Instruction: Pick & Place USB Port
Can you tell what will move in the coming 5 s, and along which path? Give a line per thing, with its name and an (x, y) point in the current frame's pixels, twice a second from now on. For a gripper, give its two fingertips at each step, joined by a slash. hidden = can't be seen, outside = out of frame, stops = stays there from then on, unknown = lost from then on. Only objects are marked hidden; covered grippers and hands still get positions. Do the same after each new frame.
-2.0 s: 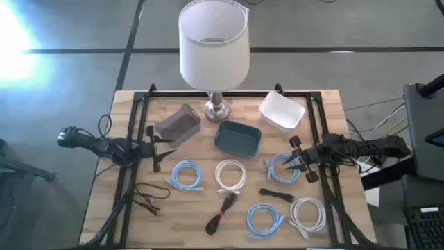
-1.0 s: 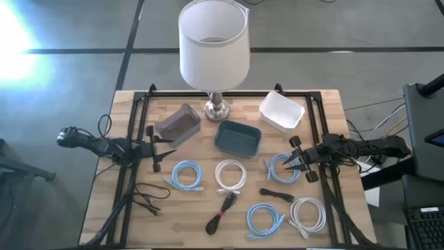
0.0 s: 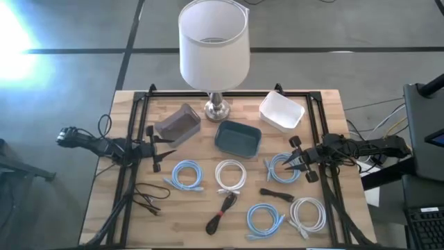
robot's left gripper: (175, 143)/(176, 151) (175, 143)/(176, 151) (175, 143)/(176, 151) (175, 143)/(176, 151) (175, 143)/(176, 151) (175, 143)/(176, 151) (175, 143)/(176, 151) (175, 143)/(176, 151) (172, 142)/(173, 150) (168, 134)/(168, 141) (176, 131)/(177, 139)
robot's right gripper: (284, 169)/(282, 165) (284, 168)/(283, 166) (284, 169)/(282, 165) (284, 168)/(282, 166) (284, 169)/(282, 165) (284, 169)/(282, 166) (284, 169)/(282, 165) (284, 168)/(283, 165) (288, 162)/(287, 159) (286, 149)/(285, 142) (287, 139)/(286, 131)

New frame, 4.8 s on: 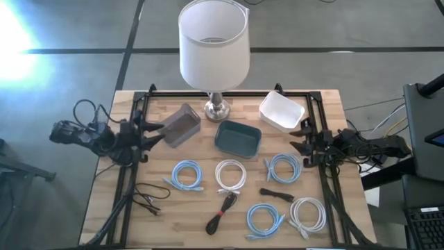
coiled blue cable: (186, 176) (186, 176) (186, 176) (186, 176) (187, 174) (195, 170) (196, 156) (197, 142) (193, 135) (184, 131) (182, 132)
robot's left gripper: (169, 128)/(170, 136) (189, 143)/(190, 151) (197, 171)/(196, 178) (192, 183)/(193, 190) (190, 187)/(190, 192) (198, 183)/(198, 184) (205, 167)/(205, 169) (200, 154)/(201, 156) (197, 138)/(198, 139) (191, 136)/(192, 137) (190, 134)/(191, 135)
robot's right gripper: (289, 141)/(289, 133) (271, 143)/(271, 135) (252, 150)/(252, 144) (248, 153)/(249, 147) stops

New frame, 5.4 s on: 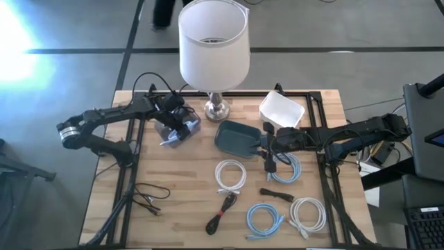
coiled white cable: (230, 176) (230, 176) (230, 176) (230, 176) (230, 176) (230, 176) (230, 176) (229, 174) (228, 161) (230, 138) (235, 131)
robot's left gripper: (187, 128)/(190, 132) (184, 120)/(187, 125) (197, 125)/(199, 129) (213, 151)/(213, 157) (219, 167)/(218, 174) (225, 179)/(222, 186) (224, 181)/(221, 187) (224, 188)/(223, 189) (223, 175)/(223, 176) (232, 148)/(232, 149) (234, 143)/(233, 144)
robot's right gripper: (249, 152)/(249, 148) (249, 153)/(249, 147) (245, 157)/(246, 151) (244, 159)/(244, 153) (244, 161)/(244, 155) (244, 161)/(244, 155) (244, 161)/(244, 155) (244, 160)/(244, 155) (250, 159)/(251, 154) (256, 156)/(256, 151) (256, 156)/(256, 152)

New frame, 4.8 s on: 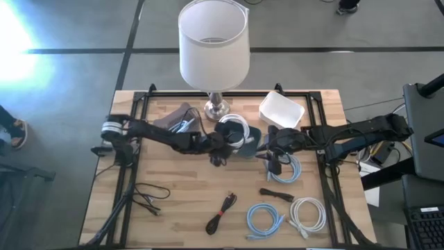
coiled blue cable: (284, 168) (284, 168) (284, 168) (284, 168) (284, 168) (284, 168) (283, 168) (282, 168) (279, 170) (273, 171) (262, 172)
robot's left gripper: (233, 143)/(233, 144) (236, 142)/(236, 145) (235, 140)/(234, 146) (235, 142)/(234, 148) (234, 142)/(233, 148) (230, 142)/(230, 149) (229, 142)/(229, 149) (229, 142)/(229, 149) (229, 142)/(229, 149) (230, 144)/(230, 151) (237, 166)/(234, 173)
robot's right gripper: (256, 156)/(256, 152) (256, 156)/(256, 152) (256, 156)/(256, 152) (256, 156)/(256, 152) (258, 157)/(258, 153) (276, 166)/(279, 162) (277, 183)/(279, 178) (278, 180)/(279, 176) (272, 184)/(273, 179) (269, 183)/(270, 181) (259, 187)/(259, 187)

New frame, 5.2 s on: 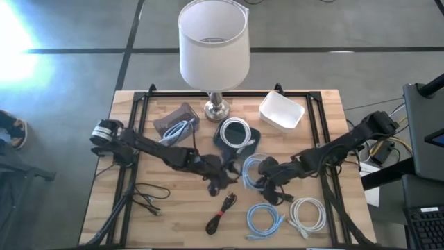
coiled blue cable: (258, 172) (253, 172) (249, 173) (244, 174) (235, 172) (215, 155) (194, 137) (177, 123) (176, 127) stops
robot's left gripper: (241, 174)/(238, 181) (243, 173)/(240, 179) (243, 176)/(241, 180) (238, 179)/(237, 181) (229, 178)/(229, 180) (202, 146)/(203, 148) (176, 117)/(177, 119) (176, 127)/(177, 129) (175, 129)/(178, 134) (179, 123)/(183, 131) (196, 125)/(199, 134)
robot's right gripper: (255, 186)/(255, 186) (250, 186)/(250, 186) (247, 187)/(247, 186) (246, 185)/(247, 182) (251, 181)/(251, 176) (253, 180)/(253, 174) (253, 179)/(253, 174) (253, 180)/(253, 174) (253, 180)/(253, 174) (254, 181)/(254, 175) (258, 206)/(257, 199)

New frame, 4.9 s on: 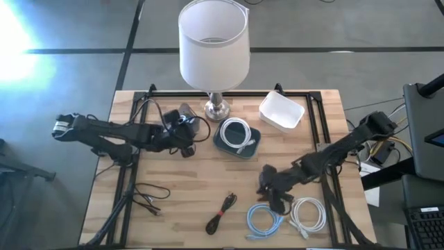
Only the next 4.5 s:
coiled blue cable: (264, 221) (264, 221) (264, 221) (262, 220) (257, 211) (252, 201) (248, 198) (245, 195) (244, 194) (243, 192)
robot's left gripper: (192, 123)/(196, 132) (200, 128)/(203, 137) (200, 128)/(203, 137) (203, 134)/(206, 143) (225, 158)/(225, 166) (237, 183)/(237, 189) (241, 184)/(241, 190) (241, 177)/(241, 184) stops
robot's right gripper: (258, 201)/(257, 194) (259, 211)/(257, 205) (259, 211)/(257, 205) (257, 207)/(256, 203) (256, 198)/(256, 197) (247, 182)/(247, 180) (246, 181)/(246, 179) (246, 180)/(246, 179) (245, 178)/(245, 177) (243, 178)/(243, 176)

